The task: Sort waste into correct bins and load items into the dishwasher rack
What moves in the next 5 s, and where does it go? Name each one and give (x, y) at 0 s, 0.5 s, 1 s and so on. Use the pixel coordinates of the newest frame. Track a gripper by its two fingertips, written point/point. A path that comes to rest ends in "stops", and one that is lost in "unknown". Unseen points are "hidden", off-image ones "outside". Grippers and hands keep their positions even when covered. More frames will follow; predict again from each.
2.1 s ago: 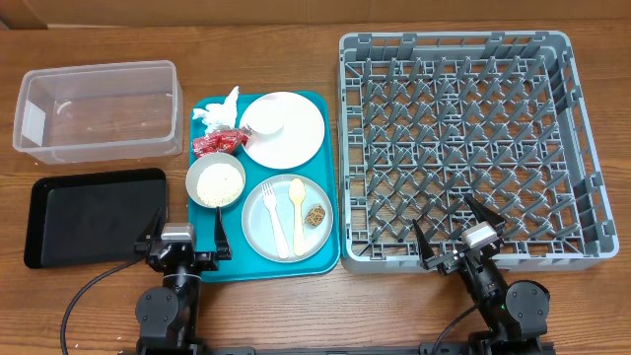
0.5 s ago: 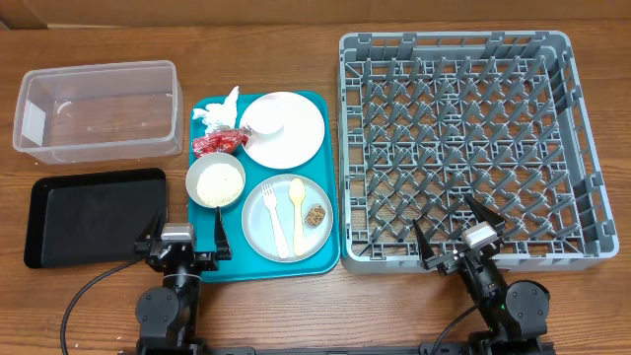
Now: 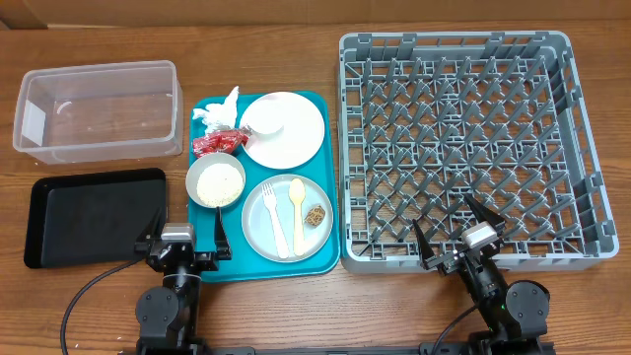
white cup: (265, 118) (265, 118) (265, 118) (265, 118) (265, 118) (266, 119) (270, 122) (288, 125) (315, 128) (341, 131) (363, 148)
robot's left gripper: (163, 209)/(218, 209) (195, 201)/(247, 216) (188, 180)/(243, 194) (210, 111)/(260, 118) (219, 106)/(255, 103) (238, 113)/(269, 113) (254, 122)/(261, 122) (260, 118)/(261, 118) (256, 90)/(257, 90) (319, 119)/(319, 119) (355, 140)/(355, 140)
robot's right gripper: (414, 218)/(465, 194) (417, 216)/(466, 193) (435, 199)/(489, 181) (435, 171)/(488, 172) (436, 168)/(488, 180) (436, 175)/(489, 187) (437, 175)/(489, 187) (430, 171)/(479, 182) (385, 180)/(411, 158) (381, 172)/(394, 128) (386, 190)/(383, 135)

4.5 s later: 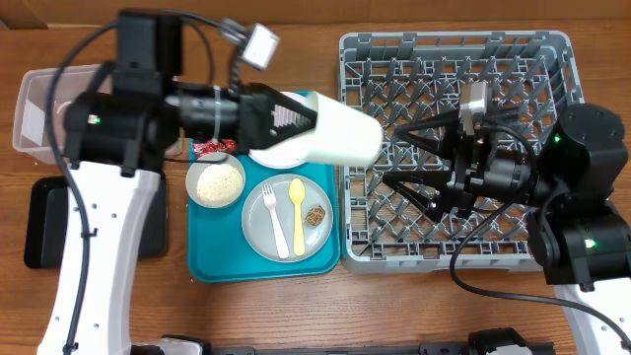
white cup: (341, 131) (363, 148) (376, 158) (391, 142) (450, 149) (501, 199) (498, 205) (489, 204) stops
robot's left gripper: (319, 119)/(319, 119) (355, 140)/(355, 140) (361, 141)/(362, 144) (308, 106)/(335, 129) (230, 104)/(279, 131) (221, 110)/(273, 128) (217, 114)/(270, 130) (217, 116)/(270, 132) (213, 119)/(267, 133) (195, 139)/(245, 129) (228, 163)/(269, 161)
robot's right gripper: (381, 172)/(394, 128) (386, 190)/(383, 135) (387, 185)/(383, 144) (390, 150)/(396, 124) (450, 160)/(473, 172) (506, 200)/(539, 217) (489, 201)/(520, 217) (477, 194)/(518, 214) (466, 130)/(516, 147) (441, 127)/(478, 134) (416, 165)/(466, 164)

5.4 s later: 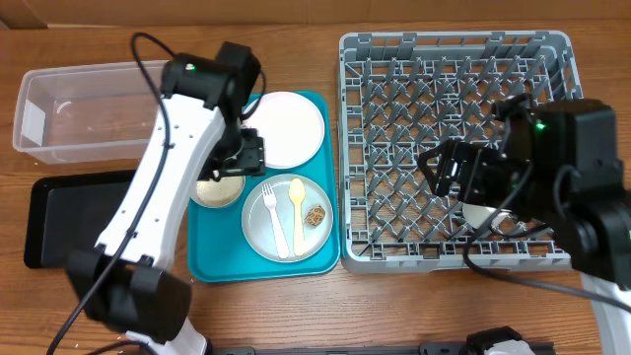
white plastic fork: (275, 220) (275, 220) (275, 220) (276, 221) (288, 212) (332, 152) (356, 132) (353, 173) stops
robot's left gripper: (209, 180)/(250, 176) (98, 217)/(160, 182) (84, 232)/(149, 194) stops
robot's right gripper: (419, 162)/(469, 171) (306, 175)/(344, 169) (260, 228)/(283, 219) (268, 223)/(279, 219) (284, 221)/(288, 219) (297, 168)/(301, 167) (366, 123)/(372, 123) (332, 145)/(356, 140) (281, 203)/(301, 198) (294, 211)/(311, 209) (304, 211)/(308, 211)

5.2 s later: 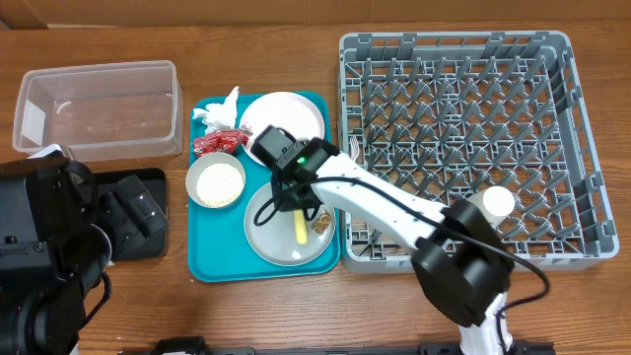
yellow plastic spoon: (298, 204) (348, 135) (356, 154) (365, 173) stops
grey plate: (290, 221) (290, 221) (290, 221) (290, 221) (290, 221) (290, 221) (290, 221) (290, 222) (291, 226) (283, 226) (259, 206)
brown food scrap: (321, 222) (321, 222) (321, 222) (321, 222) (321, 222) (321, 222) (321, 222) (321, 222) (318, 225) (315, 231) (297, 212)
robot's left gripper: (84, 232)/(149, 194) (84, 232)/(149, 194) (84, 232)/(149, 194) (84, 232)/(149, 194) (84, 232)/(149, 194) (105, 224)/(164, 185) (188, 227)/(248, 212) (228, 256)/(259, 245) (250, 248)/(251, 248) (241, 247)/(241, 247) (224, 229)/(224, 229)
robot's right gripper: (295, 195)/(299, 195) (354, 128)/(358, 128) (352, 139)/(376, 138) (313, 159)/(338, 155) (283, 179)/(315, 171) (302, 168)/(337, 161) (402, 117)/(459, 128) (409, 123)/(466, 135) stops

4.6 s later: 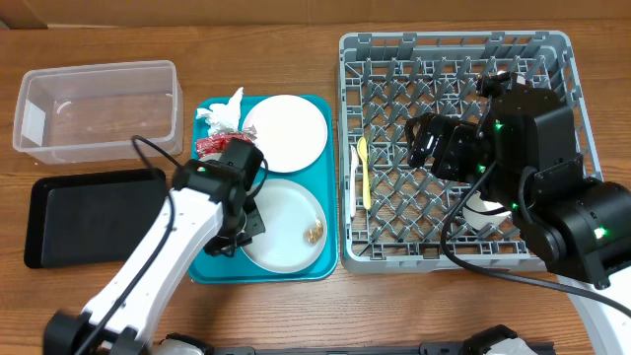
grey plate: (281, 226) (253, 202) (165, 194) (92, 222) (84, 219) (83, 216) (88, 216) (95, 208) (136, 163) (178, 118) (257, 119)
brown food scrap: (314, 232) (293, 208) (211, 184) (128, 204) hidden hidden hidden hidden hidden (146, 206) (146, 206)
robot's left gripper: (237, 241)/(237, 241) (216, 227)/(216, 227) (132, 239)/(132, 238) (70, 273)/(70, 273) (50, 275)/(50, 275) (59, 244)/(59, 244) (64, 235)/(64, 235) (57, 241)/(60, 239) (46, 221)/(46, 221) (98, 165)/(99, 164) (208, 125)/(208, 125)
robot's right gripper: (409, 126)/(467, 138) (409, 125)/(466, 137) (409, 126)/(467, 138) (409, 126)/(467, 138) (409, 126)/(467, 138) (409, 126)/(466, 138) (409, 127)/(466, 139) (408, 127)/(465, 139) (407, 126)/(464, 138) (413, 126)/(471, 135) (383, 140)/(433, 126)

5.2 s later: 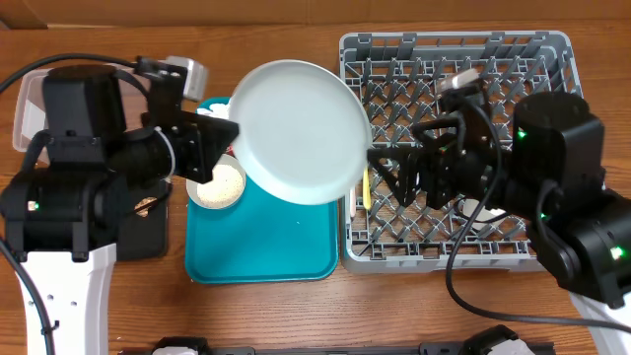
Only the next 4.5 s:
grey plate: (299, 132) (331, 144) (394, 123) (471, 108) (513, 105) (500, 118) (505, 118) stops
robot's left gripper: (236, 128)/(236, 128) (268, 132)/(268, 133) (239, 121)/(288, 143) (235, 125)/(285, 148) (233, 133)/(283, 157) (233, 134)/(283, 157) (223, 147)/(275, 156) (270, 169)/(299, 157) (279, 172)/(293, 149) (281, 178)/(285, 169)
robot's right gripper: (369, 153)/(412, 130) (356, 150)/(363, 142) (425, 134)/(430, 132) (550, 108)/(557, 110) (538, 103)/(544, 103) (507, 116)/(535, 117) (514, 72)/(562, 82) (460, 109)/(499, 109) (453, 129)/(487, 133) (452, 136)/(486, 139)

